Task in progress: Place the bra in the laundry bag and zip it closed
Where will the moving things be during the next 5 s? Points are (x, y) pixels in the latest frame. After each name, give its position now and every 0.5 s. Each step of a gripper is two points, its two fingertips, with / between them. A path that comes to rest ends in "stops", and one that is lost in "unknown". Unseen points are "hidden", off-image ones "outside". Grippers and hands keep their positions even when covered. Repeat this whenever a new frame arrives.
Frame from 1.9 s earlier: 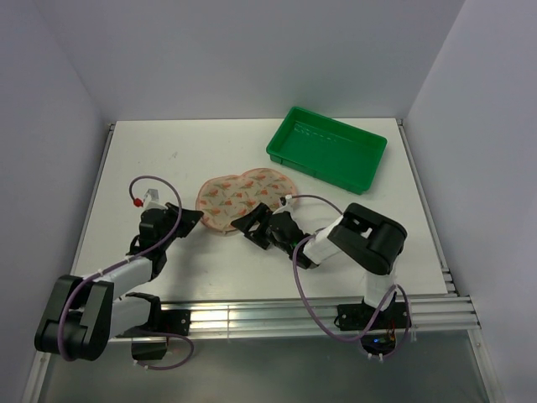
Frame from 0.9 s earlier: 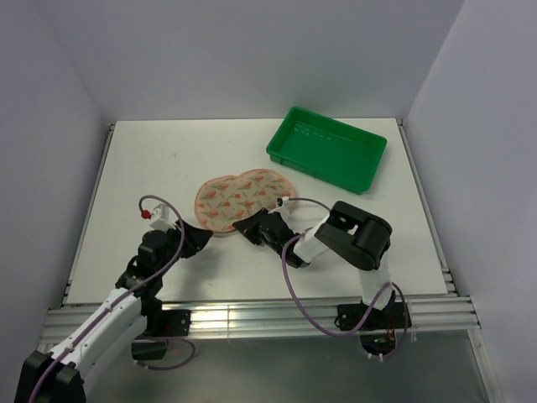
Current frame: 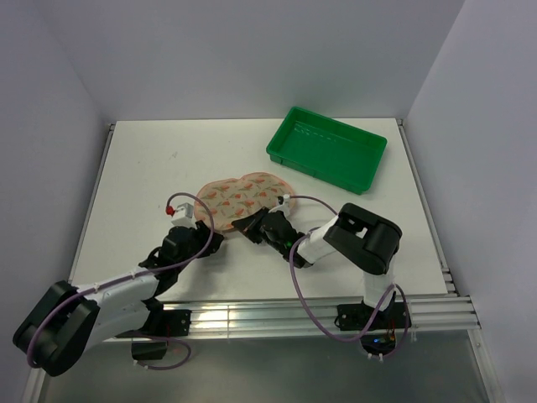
pink floral mesh laundry bag: (243, 201) (245, 201) (248, 204) (243, 205) (240, 205) (238, 203) (236, 201) (242, 206) (246, 202) (249, 197) (254, 197)
robot's left gripper: (214, 238)/(222, 236) (221, 232)/(224, 231) (220, 233)/(220, 233) (213, 234)/(213, 234) (214, 253)/(214, 253) (237, 248)/(237, 248) (238, 247)/(238, 247) (227, 251)/(227, 251) (228, 251)/(228, 251) (223, 248)/(230, 246) (219, 245)/(227, 242)
robot's right gripper: (233, 223)/(233, 223) (233, 224)/(233, 224) (236, 228)/(236, 228) (246, 231)/(246, 231) (227, 224)/(245, 227) (239, 243)/(254, 250) (240, 239)/(240, 239) (265, 237)/(265, 237) (259, 229)/(272, 237) (243, 235)/(257, 243) (256, 233)/(256, 233)

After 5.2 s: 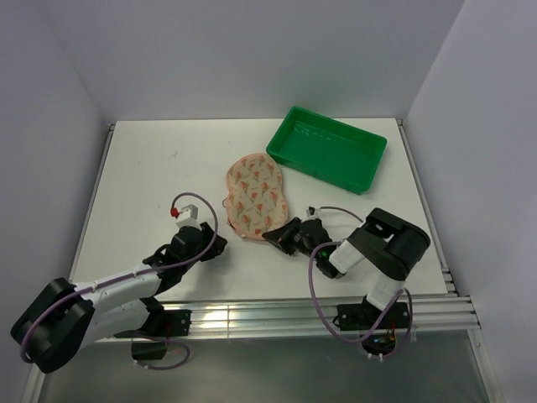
pink floral mesh laundry bag: (256, 197) (260, 199) (261, 199) (261, 199) (261, 199) (262, 201) (263, 204) (262, 205) (262, 208) (262, 205) (260, 196)
black bra: hidden hidden hidden hidden hidden hidden (253, 207) (251, 206) (253, 208) (254, 205) (254, 196)
robot's left gripper: (218, 243)/(225, 240) (206, 228)/(213, 225) (171, 204)/(177, 201) (163, 212)/(169, 209) (166, 214)/(172, 211) (196, 240)/(208, 235) (215, 236)/(226, 231) (222, 231)/(230, 224) (226, 213)/(233, 207) (229, 194)/(229, 194) (235, 180)/(235, 180)
robot's right gripper: (264, 234)/(264, 235) (259, 231)/(268, 232) (227, 203)/(238, 198) (230, 206)/(237, 200) (238, 204)/(238, 204) (245, 198)/(245, 198) (261, 196)/(261, 196) (263, 199)/(263, 199) (267, 200)/(267, 200) (274, 197)/(274, 197) (288, 184)/(288, 184)

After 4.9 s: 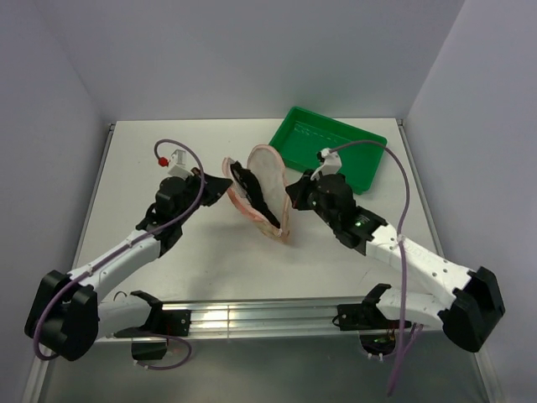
pink floral mesh laundry bag: (261, 192) (258, 210) (258, 224) (258, 224) (256, 223) (256, 222) (255, 221) stops
robot's left gripper: (230, 180)/(230, 180) (231, 199)/(231, 199) (211, 218)/(222, 213) (242, 276)/(250, 277) (257, 271)/(268, 275) (258, 265)/(267, 267) (261, 265)/(261, 265) (252, 267)/(264, 271) (252, 268)/(261, 271) (259, 264)/(259, 264) (249, 261)/(249, 261)
robot's right gripper: (288, 187)/(288, 187) (262, 202)/(262, 202) (248, 231)/(270, 226) (284, 256)/(304, 260) (279, 259)/(294, 263) (277, 255)/(288, 258) (278, 254)/(286, 257) (280, 255)/(283, 256) (280, 254)/(280, 255) (279, 255)/(280, 255) (284, 250)/(285, 250)

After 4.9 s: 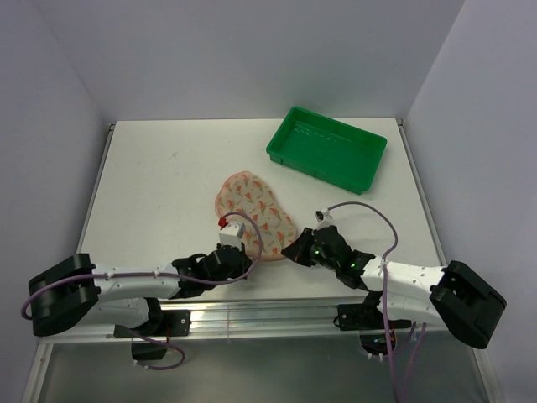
pink floral mesh laundry bag: (255, 217) (237, 222) (242, 228) (241, 228) (240, 228) (240, 228) (239, 228) (239, 227) (249, 222) stops
robot's left gripper: (251, 261)/(251, 261) (236, 259)/(236, 259) (263, 251)/(263, 251) (264, 253)/(264, 253) (256, 256)/(257, 256) (254, 254)/(263, 257) (261, 250)/(263, 251) (258, 252)/(258, 252) (241, 257)/(241, 257) (242, 258)/(249, 259) (255, 246)/(266, 248)
robot's right gripper: (284, 251)/(284, 251) (280, 228)/(289, 230) (273, 250)/(290, 256) (268, 244)/(277, 248) (273, 241)/(273, 241) (273, 242)/(273, 242) (271, 241)/(271, 241) (272, 241)/(272, 241) (280, 237)/(280, 237) (284, 229)/(284, 229) (282, 231)/(282, 231)

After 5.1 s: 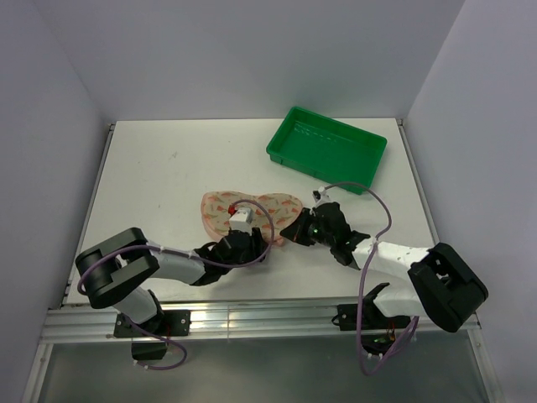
pink floral mesh laundry bag: (251, 219) (253, 219) (252, 219) (251, 220) (256, 219) (259, 220) (260, 216) (246, 214) (249, 212) (245, 213) (237, 215)
robot's left gripper: (257, 243)/(268, 245) (261, 238)/(265, 239) (256, 242)/(256, 242) (232, 249)/(232, 249) (259, 244)/(259, 244) (261, 249)/(261, 249) (235, 254)/(235, 254) (238, 258)/(238, 258) (257, 251)/(257, 251) (243, 255)/(243, 255) (238, 261)/(238, 261)
robot's right gripper: (282, 233)/(282, 233) (282, 239)/(282, 239) (285, 237)/(285, 237) (277, 220)/(292, 224) (261, 237)/(277, 242) (261, 237)/(261, 237) (272, 230)/(272, 230) (251, 227)/(269, 230) (256, 239)/(269, 244) (264, 233)/(264, 233) (254, 233)/(270, 238)

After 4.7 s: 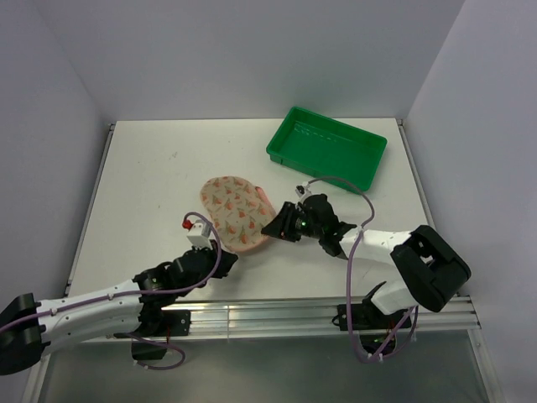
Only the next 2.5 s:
robot's left gripper: (236, 256)/(236, 256) (246, 258)/(246, 258) (244, 256)/(244, 256) (229, 253)/(243, 253) (212, 226)/(237, 225) (177, 206)/(204, 204)
robot's right gripper: (263, 230)/(268, 232) (250, 243)/(265, 249) (260, 238)/(260, 238) (267, 238)/(267, 238) (259, 242)/(280, 244) (320, 198)/(344, 198)

